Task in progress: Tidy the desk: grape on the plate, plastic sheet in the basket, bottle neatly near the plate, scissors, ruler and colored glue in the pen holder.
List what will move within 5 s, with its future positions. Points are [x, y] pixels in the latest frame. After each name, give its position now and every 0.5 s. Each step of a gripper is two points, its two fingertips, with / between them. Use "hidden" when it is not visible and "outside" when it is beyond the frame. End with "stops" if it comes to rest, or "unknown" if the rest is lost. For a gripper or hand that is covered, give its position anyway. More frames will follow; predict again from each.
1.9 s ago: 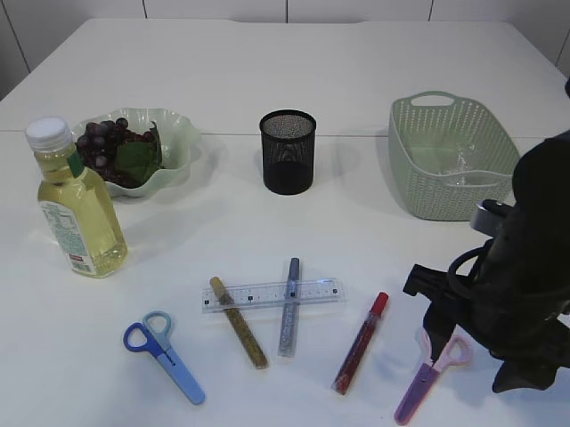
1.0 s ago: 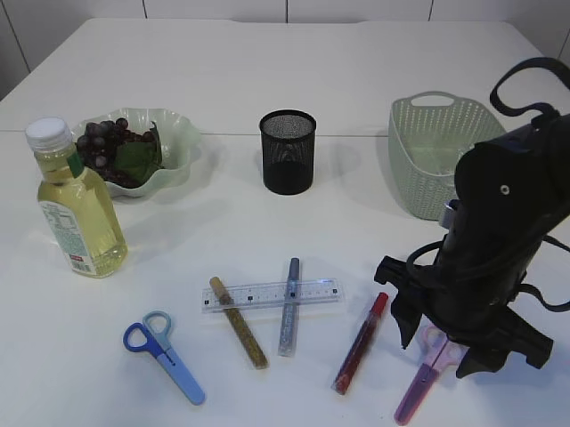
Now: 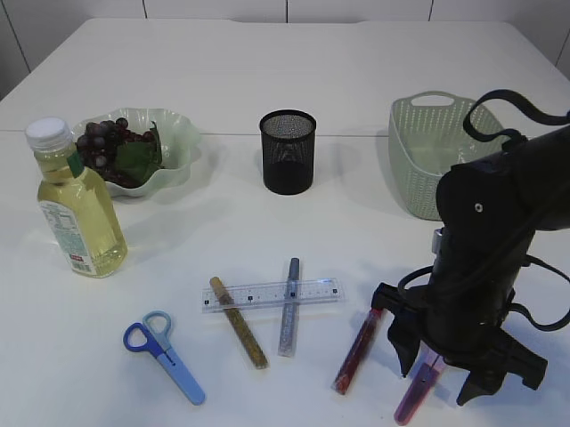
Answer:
robot's right gripper: [407, 374]/[457, 399] [403, 376]/[452, 403] [402, 378]/[452, 405] [408, 373]/[456, 402] [406, 366]/[453, 396] [403, 361]/[449, 392] [402, 357]/[448, 387] [413, 364]/[448, 386] [414, 371]/[450, 392] [414, 375]/[450, 396] [416, 373]/[438, 387]

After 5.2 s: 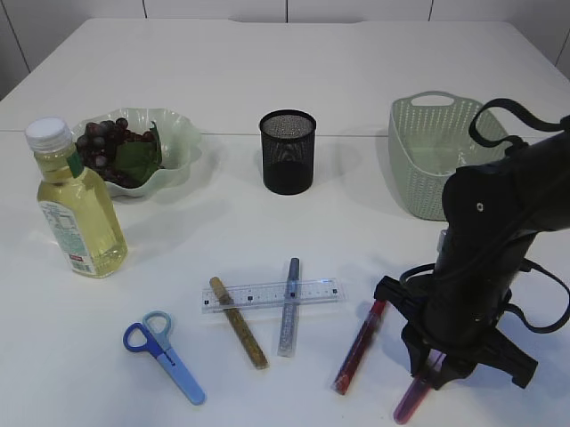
pink scissors: [431, 370] [427, 369] [431, 374] [444, 375] [441, 346] [412, 237] [369, 128] [322, 78] [286, 51] [275, 61] [277, 82]
robot's right gripper: [418, 374]/[437, 385] [415, 371]/[435, 380] [417, 376]/[437, 380] [436, 391]/[455, 389] [434, 361]/[452, 356] [402, 246]/[419, 241] [360, 137]/[376, 132] [310, 92]/[326, 87] [263, 62]/[277, 57] [265, 67]/[277, 62] [267, 82]/[279, 77]

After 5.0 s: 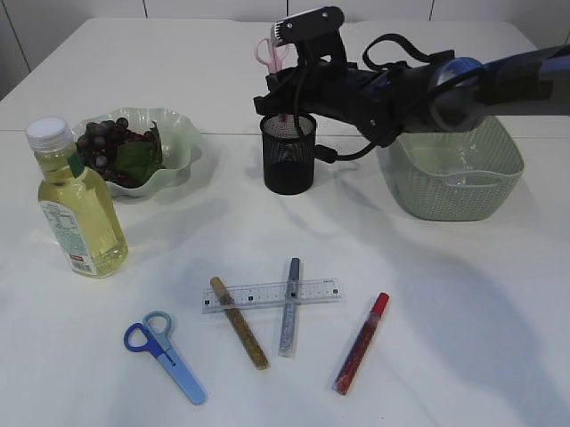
pink scissors: [277, 84] [278, 95] [282, 102] [285, 106] [294, 145] stops
robot's left gripper: outside outside outside outside outside outside outside outside outside [37, 367]/[88, 357] [129, 369]/[168, 343]
robot's right gripper: [267, 85]/[279, 80] [267, 95]/[279, 90] [274, 104]/[285, 98] [275, 105]/[286, 99] [266, 114]/[279, 107] [270, 110]/[286, 102] [312, 66]/[331, 61] [380, 100]/[404, 94] [394, 122]/[417, 116] [380, 127]/[403, 123] [367, 130]/[391, 127]

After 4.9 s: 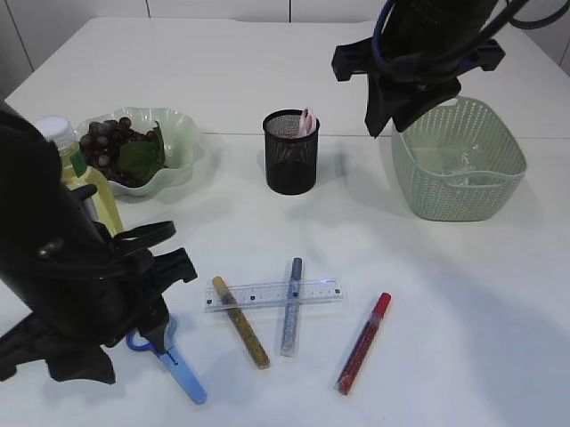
robot's left gripper: [114, 369]/[155, 345] [140, 354]/[175, 330] [136, 366]/[169, 341] [167, 350]/[196, 325] [138, 358]/[171, 335] [151, 357]/[183, 333] [154, 358]/[185, 335] [153, 366]/[184, 343] [151, 365]/[181, 343] [150, 364]/[177, 344] [150, 364]/[176, 345]

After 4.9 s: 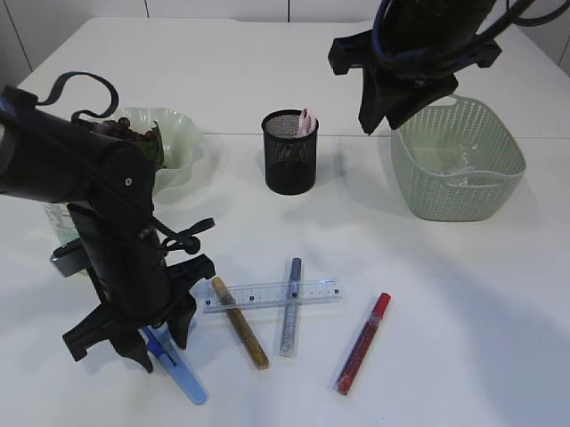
blue scissors: [165, 354] [165, 354] [165, 354] [166, 354] [167, 355] [159, 360] [142, 363] [130, 363] [129, 344] [125, 286] [145, 219]
robot's left gripper: [150, 364]/[176, 345] [150, 362]/[176, 344] [150, 363]/[176, 346] [157, 363]/[182, 346] [161, 359]/[177, 350] [149, 363]/[166, 358] [134, 362]/[150, 363] [122, 361]/[137, 365] [123, 342]/[138, 346] [120, 274]/[137, 278] [134, 221]/[150, 223]
robot's right gripper: [362, 127]/[386, 124] [362, 127]/[386, 124] [362, 127]/[386, 124] [362, 127]/[386, 124] [363, 127]/[386, 124] [363, 127]/[387, 124] [363, 127]/[387, 124] [368, 126]/[391, 123] [372, 125]/[396, 121] [372, 125]/[396, 121] [433, 113]/[459, 106]

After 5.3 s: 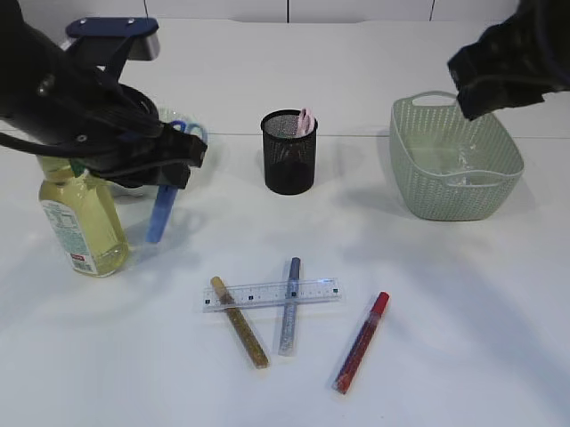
blue scissors: [171, 176] [238, 92] [281, 57] [292, 62] [291, 78] [291, 100] [290, 113] [289, 128] [290, 145] stops
robot's left gripper: [167, 174]/[182, 176] [234, 80]/[248, 82] [279, 61]/[292, 62] [284, 55]/[296, 56] [289, 74]/[300, 75] [289, 99]/[299, 101] [287, 105]/[297, 107] [282, 115]/[293, 117] [274, 119]/[294, 123] [253, 75]/[276, 79] [242, 128]/[261, 137]
robot's right gripper: [465, 107]/[492, 98] [488, 147]/[514, 136] [503, 133]/[530, 121] [507, 131]/[534, 117] [510, 129]/[537, 115] [512, 128]/[539, 113] [511, 125]/[538, 111] [512, 121]/[538, 106] [511, 121]/[538, 106] [512, 122]/[539, 107] [539, 174]/[567, 162]

